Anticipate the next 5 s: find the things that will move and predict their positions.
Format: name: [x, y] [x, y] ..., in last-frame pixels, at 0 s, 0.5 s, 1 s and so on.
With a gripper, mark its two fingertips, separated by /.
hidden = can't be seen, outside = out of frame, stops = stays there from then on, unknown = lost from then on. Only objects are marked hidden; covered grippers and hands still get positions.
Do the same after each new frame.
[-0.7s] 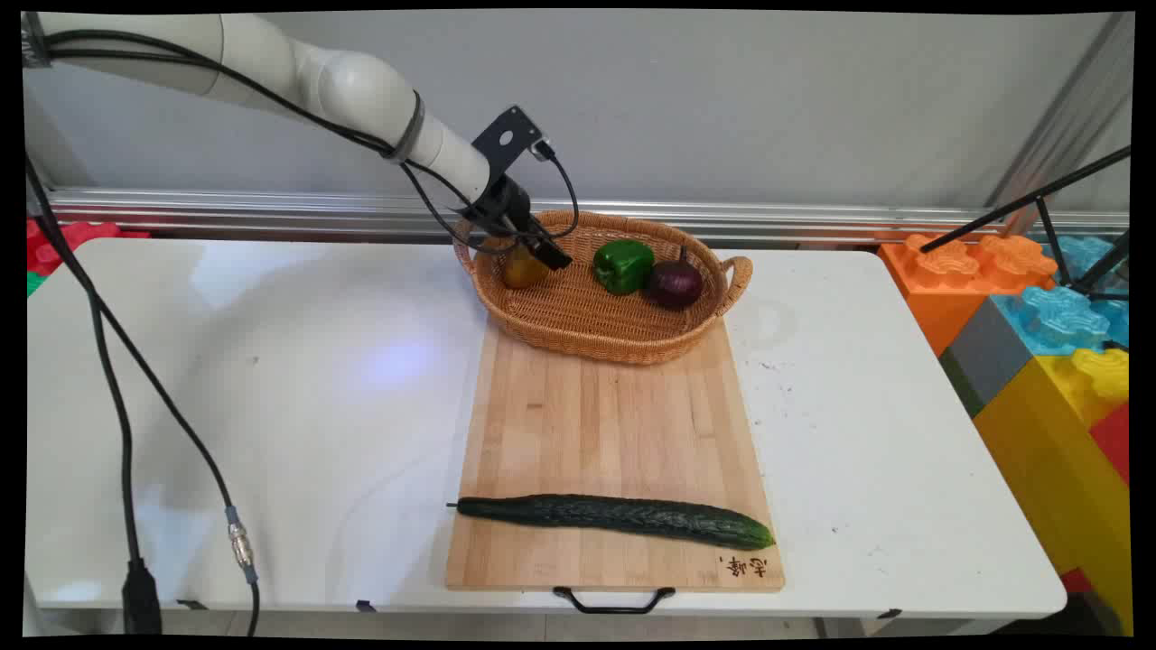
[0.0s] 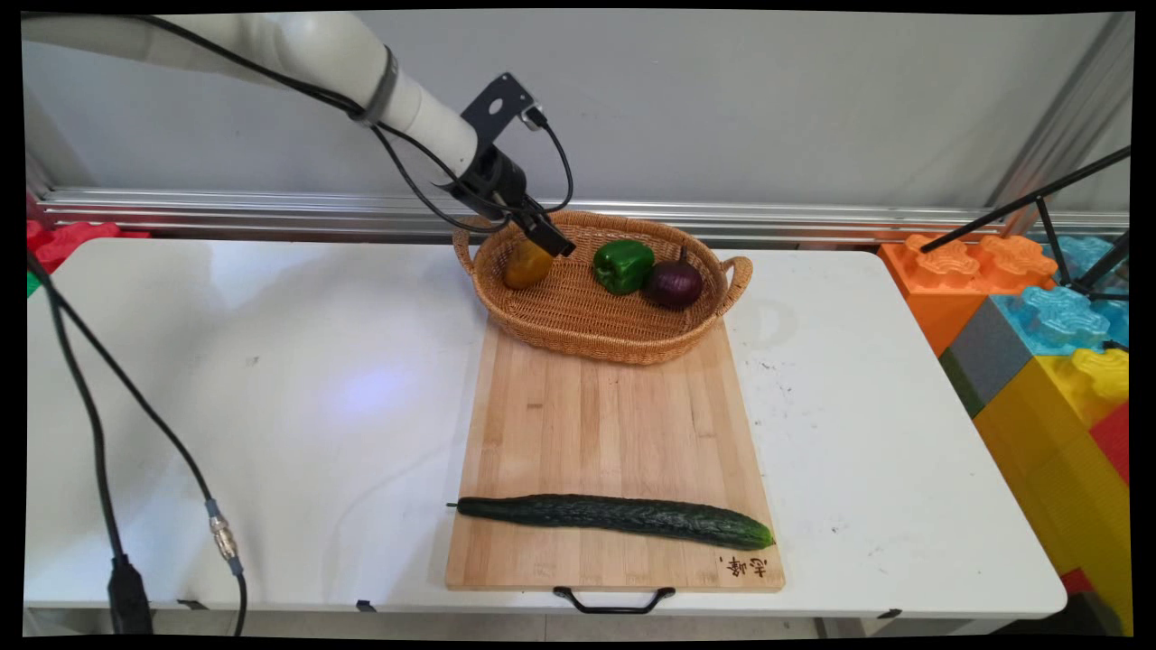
long green cucumber: [616, 516] [616, 516] [616, 516] [616, 516] [616, 516] [616, 516] [616, 516] [616, 516] [617, 510] [625, 481] [641, 431]
black robot gripper: [556, 255]/[571, 247] [581, 320]/[597, 315] [605, 385]/[624, 383] [623, 443]/[644, 442] [626, 474]/[647, 472] [622, 500]/[639, 496] [613, 524]/[627, 483] [602, 534]/[620, 458] [597, 529]/[616, 471] [607, 498]/[621, 462] [621, 447]/[636, 413]

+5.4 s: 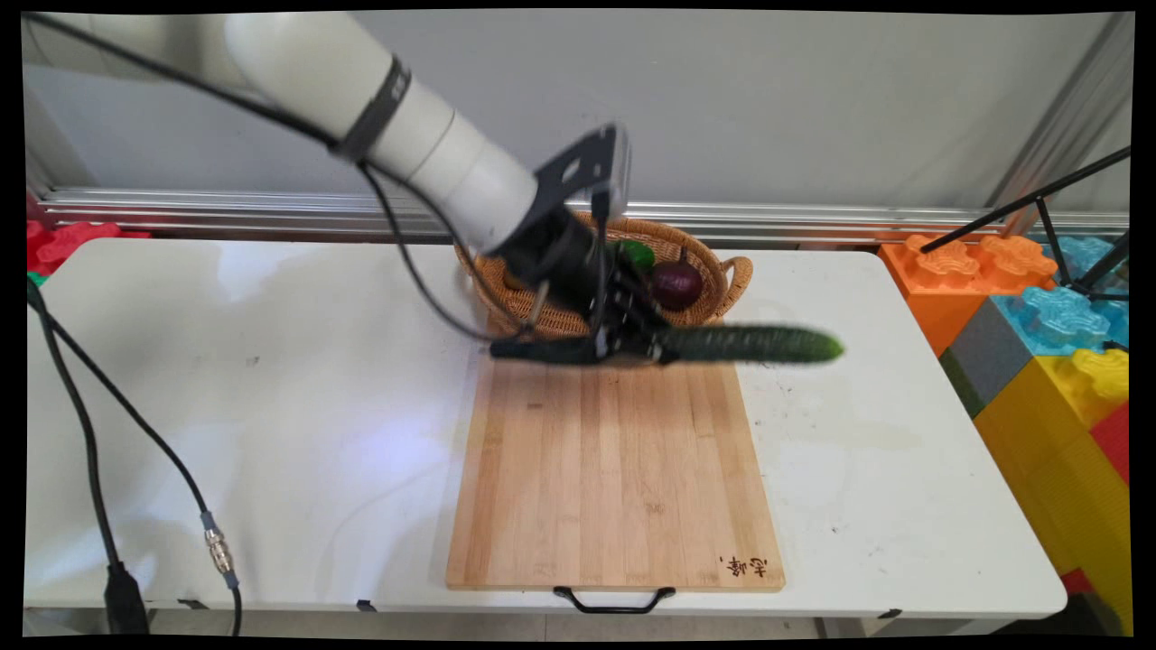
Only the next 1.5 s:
long green cucumber: [667, 345] [701, 258] [701, 224] [666, 252]
black robot gripper: [647, 363]/[661, 329] [685, 276]/[695, 245] [685, 242]/[694, 213] [648, 271]/[659, 240]

